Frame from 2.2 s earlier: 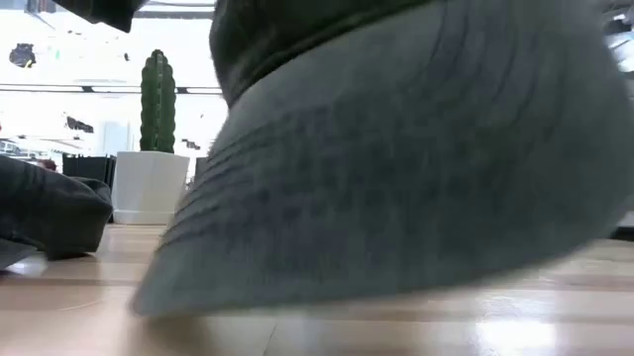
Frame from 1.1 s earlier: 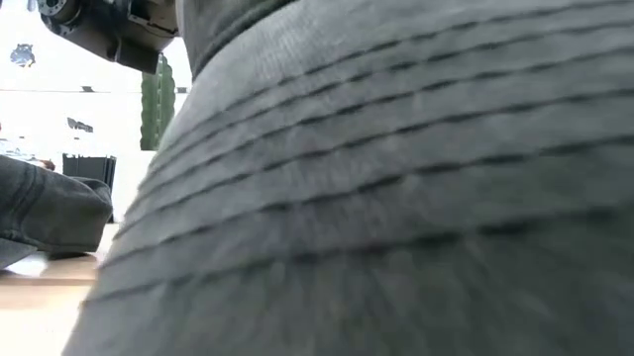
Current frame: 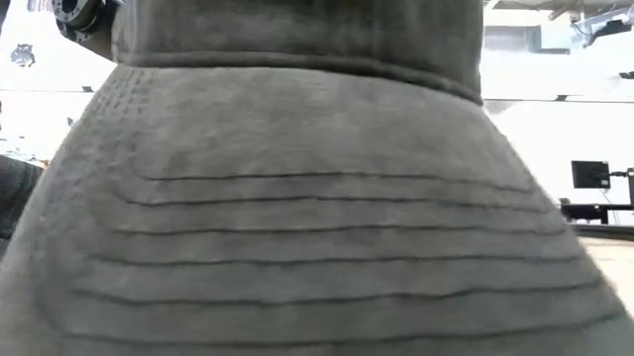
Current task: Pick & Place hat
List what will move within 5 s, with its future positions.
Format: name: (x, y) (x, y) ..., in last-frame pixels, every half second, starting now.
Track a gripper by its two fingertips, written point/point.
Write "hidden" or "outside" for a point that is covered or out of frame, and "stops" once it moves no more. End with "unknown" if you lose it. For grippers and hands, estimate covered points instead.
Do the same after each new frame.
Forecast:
dark gray baseball cap: (302, 153) (295, 156) (289, 158) (300, 158) (305, 158) (293, 142) (234, 84) (263, 10) (263, 30) (271, 67) (284, 97)
robot's left gripper: outside outside outside outside outside outside outside outside outside (272, 17)/(272, 17) (286, 50)/(285, 50)
robot's right gripper: outside outside outside outside outside outside outside outside (482, 40)/(472, 52) (469, 101)/(463, 107) (466, 119)/(462, 124)

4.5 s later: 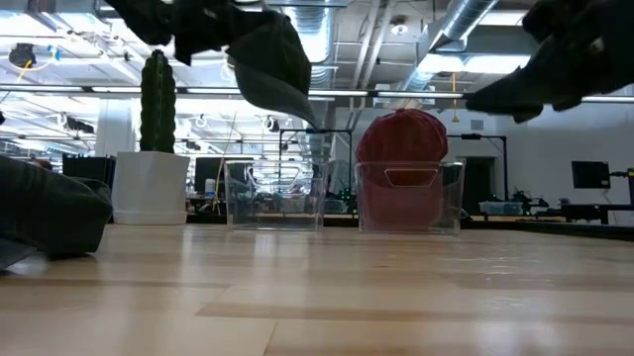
dark gray baseball cap: (271, 67) (284, 97) (289, 126) (286, 145) (288, 153) (290, 163) (288, 172) stops
robot's left gripper: (272, 17)/(272, 17) (286, 50)/(285, 50) (290, 90)/(290, 90) (287, 106)/(287, 106) (289, 108)/(288, 107) (292, 114)/(289, 109) (287, 130)/(284, 126) (284, 120)/(281, 116) (267, 117)/(267, 115) (238, 108)/(237, 104) (172, 138)/(168, 130)
robot's right gripper: (469, 101)/(463, 107) (466, 119)/(462, 124) (464, 120)/(460, 125) (463, 119)/(460, 124) (463, 119)/(460, 124) (463, 119)/(460, 124) (463, 119)/(460, 124) (464, 119)/(460, 124) (464, 119)/(460, 124) (464, 119)/(460, 124) (459, 104)/(456, 110)

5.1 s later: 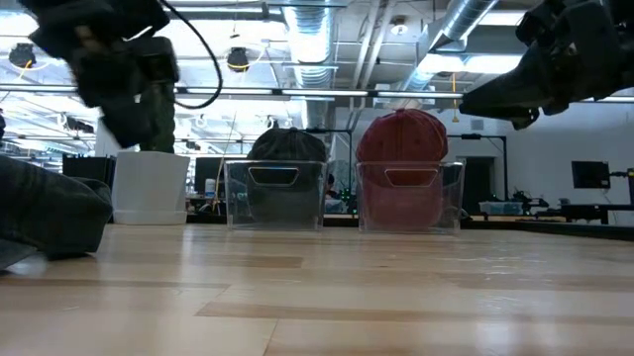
dark gray baseball cap: (32, 212) (32, 212) (31, 212) (29, 212) (29, 212) (29, 212) (29, 212) (29, 212) (29, 212) (29, 212) (52, 177)
robot's left gripper: (149, 147)/(144, 139) (34, 168)/(22, 155) (39, 186)/(28, 176) (26, 208)/(15, 199) (27, 173)/(15, 160) (45, 182)/(35, 173) (67, 184)/(57, 178) (73, 198)/(58, 189) (54, 220)/(35, 212) (55, 219)/(38, 211) (78, 207)/(78, 207)

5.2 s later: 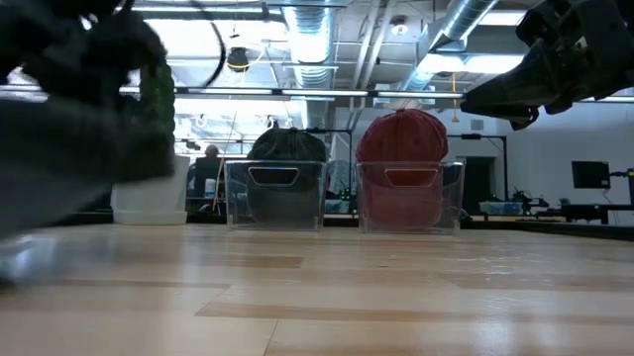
dark gray baseball cap: (61, 163) (136, 143) (210, 124) (222, 121) (232, 121) (232, 121) (233, 121) (240, 122) (251, 126) (273, 127) (311, 122)
robot's left gripper: (127, 166)/(127, 166) (222, 38)/(221, 38) (274, 66)/(274, 66) (283, 62)/(283, 62) (285, 61)/(284, 60) (285, 60)/(284, 60) (285, 59)/(285, 59) (287, 59)/(286, 59) (288, 63)/(288, 63) (288, 61)/(288, 61) (277, 24)/(276, 24)
robot's right gripper: (462, 102)/(458, 109) (462, 101)/(457, 109) (455, 98)/(452, 107) (434, 87)/(427, 102) (355, 56)/(346, 75) (333, 55)/(307, 98) (307, 58)/(292, 102) (297, 62)/(288, 97) (292, 72)/(287, 97) (293, 105)/(292, 106) (333, 106)/(333, 106)

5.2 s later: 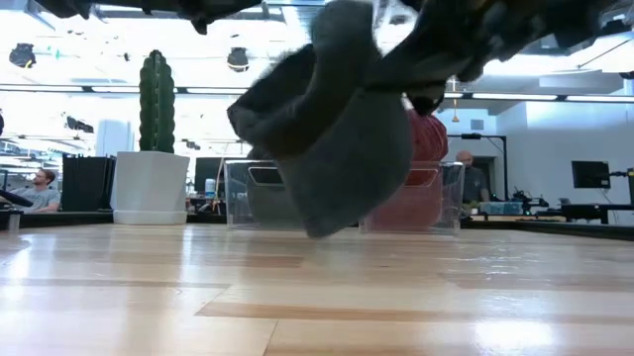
dark gray baseball cap: (327, 121) (332, 40) hidden (310, 8) (297, 48) (302, 49) (302, 18) (302, 41) (317, 41) (342, 16) (349, 16)
robot's left gripper: (263, 3)/(263, 3) (265, 51)/(265, 51) (296, 91)/(297, 90) (352, 96)/(352, 95) (367, 28)/(367, 27) outside (343, 30)/(343, 29) (363, 24)/(363, 22) outside (358, 67)/(358, 67) (311, 89)/(312, 90)
robot's right gripper: (356, 91)/(356, 92) outside outside outside (360, 24)/(359, 24) (382, 16)/(382, 16) outside (363, 21)/(363, 22) outside outside outside

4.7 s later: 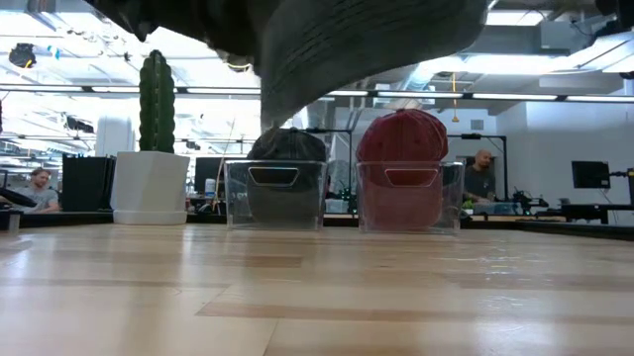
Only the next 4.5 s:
dark gray baseball cap: (352, 10) (347, 20) (381, 10) (410, 22) (418, 31) (391, 51) (358, 59) (354, 42) (354, 46) (355, 59)
robot's left gripper: (343, 76)/(343, 76) (309, 81)/(309, 82) (277, 75)/(277, 76) (298, 51)/(297, 52) (266, 21)/(257, 21) outside (282, 16)/(275, 21) (291, 20)/(286, 26) (292, 2)/(289, 2) outside
robot's right gripper: outside outside outside outside outside (430, 13)/(430, 13) (398, 31)/(398, 31) outside outside (397, 38)/(397, 38)

